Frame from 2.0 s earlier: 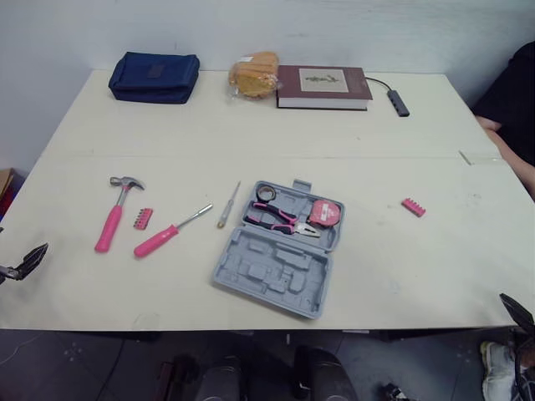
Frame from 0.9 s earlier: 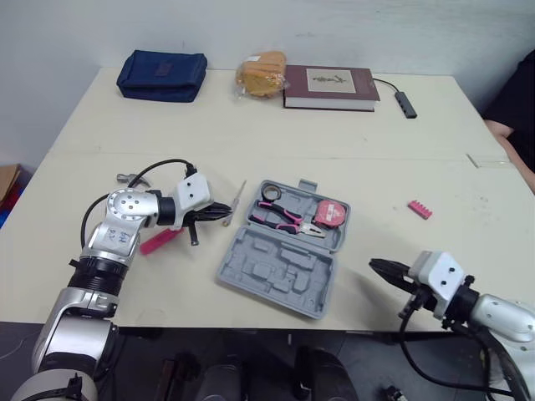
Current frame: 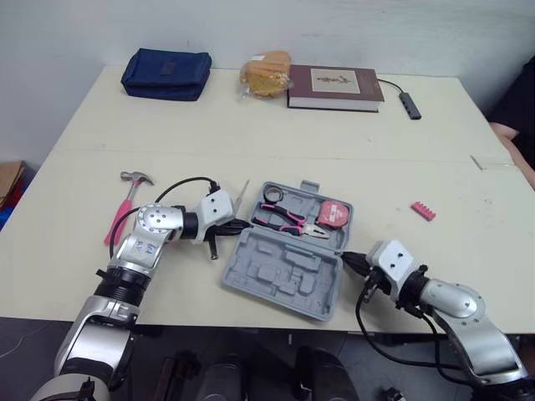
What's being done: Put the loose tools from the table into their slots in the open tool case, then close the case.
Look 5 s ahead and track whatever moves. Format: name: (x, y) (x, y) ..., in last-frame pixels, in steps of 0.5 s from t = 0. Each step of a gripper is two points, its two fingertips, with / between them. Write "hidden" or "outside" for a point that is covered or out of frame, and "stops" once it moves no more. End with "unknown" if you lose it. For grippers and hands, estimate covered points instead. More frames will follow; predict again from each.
grey plastic tool case: (289, 250) (298, 257) stops
clear tester screwdriver: (234, 206) (234, 206) (234, 206) (234, 206) (234, 206) (234, 206) (234, 206) (234, 206) (236, 205) (247, 197) (260, 186)
left gripper: (250, 224)/(250, 227) (253, 244)/(251, 247) (224, 241)/(223, 245) (44, 223)/(72, 234) (19, 218)/(60, 223) (142, 194)/(177, 209) (201, 219)/(235, 224) (229, 208)/(243, 213) (235, 213)/(243, 216) (240, 205)/(244, 210) (243, 195)/(247, 201)
right gripper: (339, 256)/(342, 252) (343, 253)/(341, 250) (365, 259)/(367, 255) (452, 280)/(484, 256) (468, 278)/(509, 249) (401, 257)/(431, 221) (375, 245)/(402, 205) (373, 250)/(400, 210) (375, 255)/(403, 215) (378, 261)/(406, 220) (380, 266)/(408, 225)

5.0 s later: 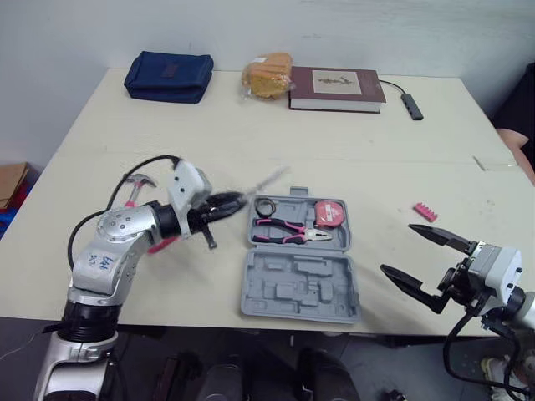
clear tester screwdriver: (260, 186) (298, 254) (289, 255) (289, 257) (289, 259) stops
left gripper: (243, 195)/(247, 201) (277, 253)/(278, 257) (274, 252)/(275, 258) (275, 248)/(274, 261) (276, 243)/(273, 264) (294, 251)/(292, 256) (295, 256)/(292, 260) (259, 241)/(262, 255) (199, 215)/(211, 244) (62, 223)/(99, 241) (5, 243)/(39, 255)
right gripper: (380, 266)/(408, 225) (379, 288)/(401, 244) (373, 292)/(395, 249) (370, 291)/(392, 248) (367, 290)/(390, 248) (365, 293)/(388, 251) (368, 297)/(391, 256) (389, 297)/(415, 257) (422, 294)/(453, 256) (486, 303)/(518, 271) (498, 310)/(533, 279)

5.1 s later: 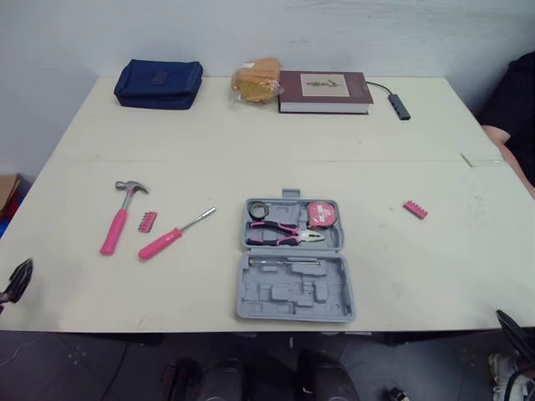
pink-handled claw hammer: (122, 211) (122, 211) (122, 211) (124, 211) (209, 187) (299, 268) (309, 280) (303, 275) stops
left gripper: (0, 246)/(32, 259) (75, 209)/(113, 214) (98, 213)/(132, 219) (116, 213)/(129, 218) (199, 187)/(206, 201) (286, 258)/(283, 273) (299, 274)/(298, 285) (298, 269)/(296, 282) (316, 251)/(308, 284) (305, 268)/(303, 272) (308, 272)/(307, 276)
right gripper: (497, 311)/(533, 280) (414, 281)/(445, 245) (347, 261)/(370, 210) (343, 253)/(366, 206) (362, 281)/(380, 231) (388, 304)/(410, 256) (390, 313)/(417, 267) stops

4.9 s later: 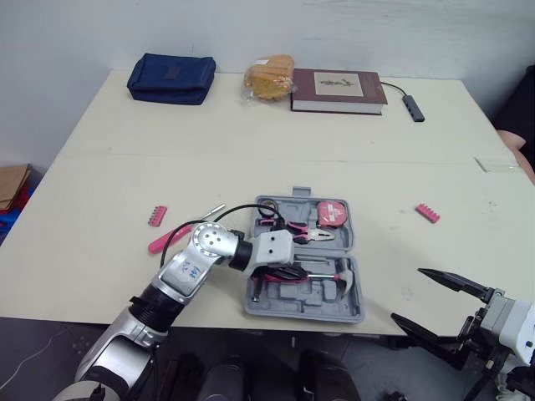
left gripper: (308, 272)/(307, 276) (308, 273)/(306, 278) (298, 248)/(295, 254) (150, 216)/(173, 238) (24, 228)/(67, 243) (82, 206)/(116, 219) (117, 215)/(148, 227) (128, 217)/(160, 227) (130, 212)/(161, 224) (126, 207)/(156, 220) (129, 211)/(159, 222)
right gripper: (391, 314)/(417, 269) (391, 312)/(420, 267) (405, 308)/(434, 267) (477, 309)/(515, 274) outside (419, 273)/(462, 239) (374, 260)/(409, 215) (361, 251)/(394, 206) (357, 249)/(389, 204) (353, 251)/(385, 207) (353, 259)/(384, 214)

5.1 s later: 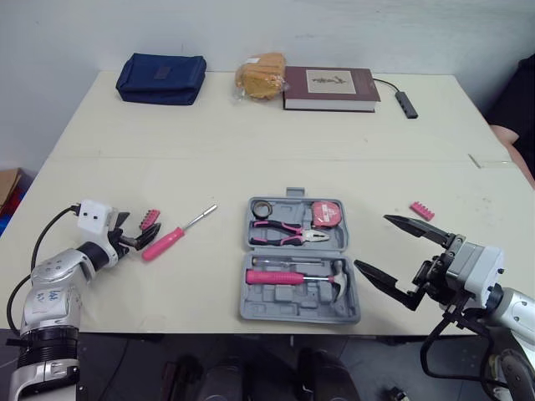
pink bit holder: (150, 220) (149, 218) (180, 203) (264, 262) (257, 289) (258, 293) (261, 290) (259, 289) stops
left gripper: (130, 212)/(160, 223) (144, 216)/(155, 221) (176, 199)/(184, 208) (265, 251)/(258, 272) (259, 283)/(255, 295) (259, 288)/(256, 299) (265, 281)/(262, 291) (269, 273)/(268, 279) (268, 272)/(266, 277) (260, 281)/(258, 285) (223, 279)/(227, 284)
right gripper: (354, 261)/(384, 216) (359, 253)/(390, 209) (375, 268)/(404, 223) (388, 297)/(413, 250) (360, 302)/(383, 251) (361, 294)/(385, 244) (363, 291)/(388, 241) (370, 284)/(396, 237) (373, 282)/(399, 237) (373, 285)/(397, 242) (394, 294)/(421, 254)

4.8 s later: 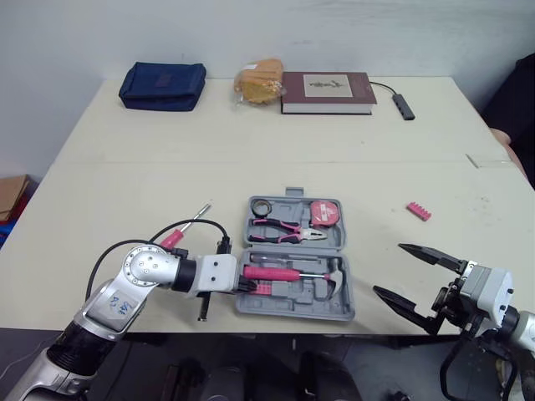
pink bit holder: (421, 211) (416, 209) (411, 207) (409, 206) (409, 206) (406, 203) (403, 201) (399, 201) (396, 201) (393, 202) (370, 212)
pink-handled screwdriver: (178, 234) (173, 236) (168, 237) (166, 238) (166, 238) (166, 238) (166, 238) hidden hidden hidden (166, 238)
left gripper: (257, 284)/(256, 288) (170, 271)/(184, 279) (83, 258)/(112, 269) (97, 241)/(126, 262) (178, 222)/(197, 256) (244, 208)/(255, 251) (252, 206)/(262, 251) (256, 206)/(267, 249) (256, 207)/(266, 250) (255, 209)/(262, 255) (253, 214)/(255, 264)
right gripper: (373, 287)/(398, 244) (426, 305)/(455, 269) (479, 323)/(512, 295) (474, 305)/(506, 281) (430, 263)/(459, 241) (391, 224)/(419, 205) (390, 214)/(417, 197) (384, 218)/(409, 201) (385, 211)/(408, 200) (385, 210)/(401, 200) (367, 219)/(375, 207)

